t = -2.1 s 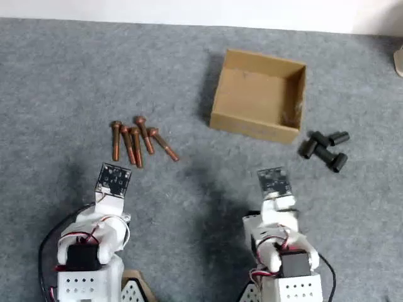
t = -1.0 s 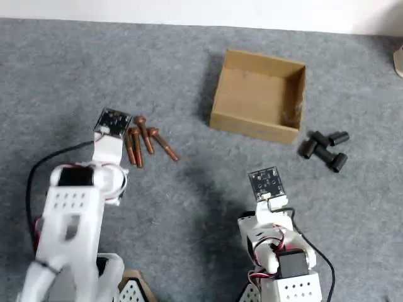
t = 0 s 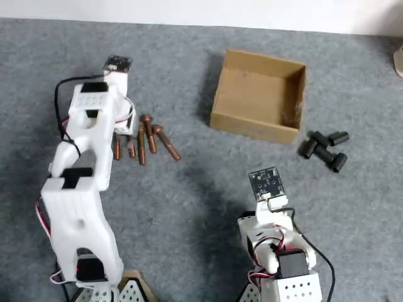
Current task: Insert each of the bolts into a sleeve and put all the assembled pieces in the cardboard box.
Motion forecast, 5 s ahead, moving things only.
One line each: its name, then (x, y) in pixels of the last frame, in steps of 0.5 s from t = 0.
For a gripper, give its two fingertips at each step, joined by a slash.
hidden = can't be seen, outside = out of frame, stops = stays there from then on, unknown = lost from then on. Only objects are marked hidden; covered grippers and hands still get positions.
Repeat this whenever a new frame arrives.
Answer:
copper bolt: (117, 140) (116, 140) (114, 143) (112, 150) (109, 156) (108, 156) (105, 157) (104, 159) (103, 164) (106, 180) (109, 189)
copper bolt: (130, 138) (124, 138) (121, 141) (119, 148) (117, 154) (117, 154) (115, 154) (116, 154) (116, 154) (121, 154) (120, 154)
left gripper: (115, 141)/(131, 142) (111, 136)/(127, 137) (109, 137)/(126, 138) (107, 143)/(125, 144) (106, 148)/(125, 149) (104, 150)/(123, 151) (94, 155)/(110, 157) (97, 156)/(111, 156) (98, 161)/(113, 160) (103, 172)/(112, 173) (105, 179)/(113, 180)
right gripper: (247, 215)/(254, 214) (247, 215)/(254, 214) (247, 215)/(254, 214) (247, 215)/(254, 214) (247, 215)/(254, 214) (247, 215)/(254, 214) (247, 215)/(254, 214) (247, 215)/(254, 214) (247, 215)/(254, 214) (261, 204)/(268, 203) (285, 196)/(293, 197)

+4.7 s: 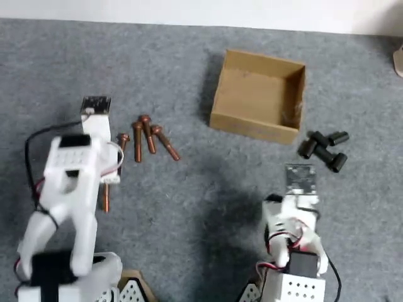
copper bolt: (106, 187) (110, 191) (114, 193) (113, 193) (113, 193) (113, 193) (113, 193) (113, 193) (120, 193) (129, 193) (150, 175)
black sleeve: (339, 162) (339, 162) (339, 162) hidden hidden (339, 162) hidden (320, 169) (307, 173) (297, 177) hidden
black sleeve: (324, 154) (324, 154) (324, 154) (324, 154) (324, 154) (324, 154) (320, 156) (314, 158) hidden hidden hidden
left gripper: (103, 177)/(110, 178) (107, 181)/(115, 181) (111, 183)/(118, 184) (111, 183)/(118, 184) (111, 183)/(118, 184) (111, 183)/(118, 184) (111, 183)/(118, 184) (111, 183)/(118, 184) (118, 183)/(125, 184) (128, 183)/(136, 185) (149, 164)/(156, 166)
right gripper: (271, 198)/(278, 198) (294, 194)/(302, 196) (315, 188)/(325, 192) (327, 169)/(342, 175) (332, 160)/(349, 167) (330, 161)/(347, 168) (324, 164)/(340, 171) (314, 166)/(327, 172) (302, 168)/(315, 173) (287, 170)/(300, 173) (263, 160)/(275, 161)

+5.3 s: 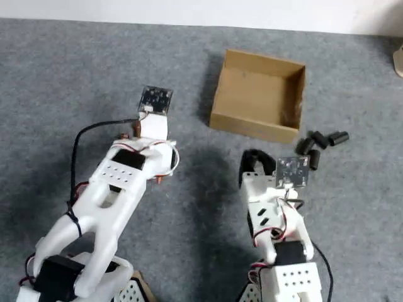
copper bolt: (162, 160) (186, 141) (191, 128) (200, 131) (209, 133) (216, 138) (217, 153) (233, 158) (254, 141) (274, 118) (295, 96)
black sleeve: (253, 157) (237, 164) (225, 157) (225, 158) (224, 158) (222, 159) (220, 161) (233, 160) hidden hidden hidden
left gripper: (160, 150)/(167, 152) (184, 128)/(192, 130) (188, 115)/(196, 116) (197, 118)/(206, 119) (205, 121)/(216, 123) (209, 128)/(223, 130) (194, 146)/(222, 152) (153, 168)/(217, 178) (137, 179)/(208, 187) (129, 186)/(198, 192) (121, 194)/(188, 196)
right gripper: (247, 153)/(259, 152) (230, 161)/(242, 159) (220, 154)/(231, 151) (219, 156)/(230, 152) (219, 157)/(229, 153) (218, 159)/(228, 154) (216, 161)/(226, 156) (227, 156)/(240, 154) (247, 137)/(260, 136) (268, 115)/(281, 114) (289, 93)/(302, 93)

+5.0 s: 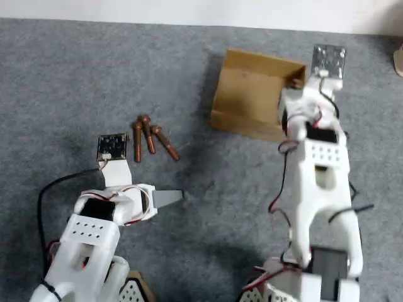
copper bolt: (295, 96) (295, 94) hidden (297, 115) stops
cardboard box: (259, 96) (261, 96) (266, 96) stops
right gripper: (289, 93)/(302, 93) (289, 98)/(303, 99) (292, 103)/(309, 106) (308, 95)/(328, 102) (337, 112)/(354, 122) (336, 129)/(349, 143) (336, 133)/(347, 147) (335, 134)/(345, 147) (334, 135)/(343, 147) (327, 135)/(335, 145) (307, 144)/(317, 151)

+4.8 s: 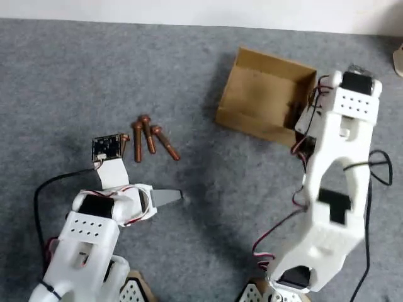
copper bolt: (120, 154) (120, 154) (120, 154) (120, 154) (120, 154) (120, 154) (116, 154) (112, 154) (109, 154) stops
black sleeve: hidden hidden hidden (275, 181) (274, 180) (273, 179) (265, 181) (256, 183) (248, 185) (244, 186) (243, 187)
left gripper: (120, 194)/(186, 196) (115, 184)/(184, 188) (101, 168)/(157, 169) (97, 157)/(125, 159) (105, 152)/(120, 155) (113, 146)/(126, 149) (110, 145)/(121, 148) (107, 145)/(116, 146) (104, 143)/(112, 144) (103, 142)/(113, 143) (103, 142)/(119, 143)
right gripper: (313, 137)/(323, 145) (298, 153)/(309, 160) (279, 170)/(291, 175) (269, 177)/(282, 180) (268, 177)/(280, 179) (267, 176)/(280, 177) (258, 178)/(271, 179) (249, 180)/(262, 180) (241, 182)/(254, 181) (237, 182)/(251, 181) (237, 184)/(250, 182)

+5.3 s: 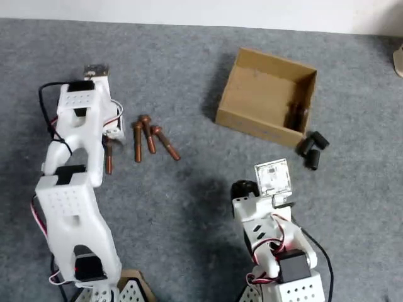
copper bolt: (109, 154) (107, 157) (106, 161) (104, 164) (121, 152) (139, 141) (156, 136) (173, 135) (190, 135) (196, 142) (199, 152)
black sleeve: (243, 187) (243, 189) (242, 190) (242, 191) (222, 185) (202, 179) (196, 174) (199, 170) (203, 166) stops
left gripper: (103, 140)/(123, 142) (102, 145)/(118, 146) (101, 150)/(113, 151) (100, 155)/(107, 155) (116, 143)/(125, 144) (133, 130)/(144, 132) (149, 124)/(161, 126) (165, 123)/(178, 124) (181, 122)/(194, 122) (188, 131)/(201, 132) (192, 143)/(206, 145)
right gripper: (237, 184)/(250, 182) (236, 186)/(250, 184) (236, 187)/(249, 185) (236, 189)/(249, 187) (216, 184)/(228, 180) (196, 179)/(207, 174) (190, 174)/(201, 168) (193, 170)/(204, 163) (196, 166)/(208, 158) stops

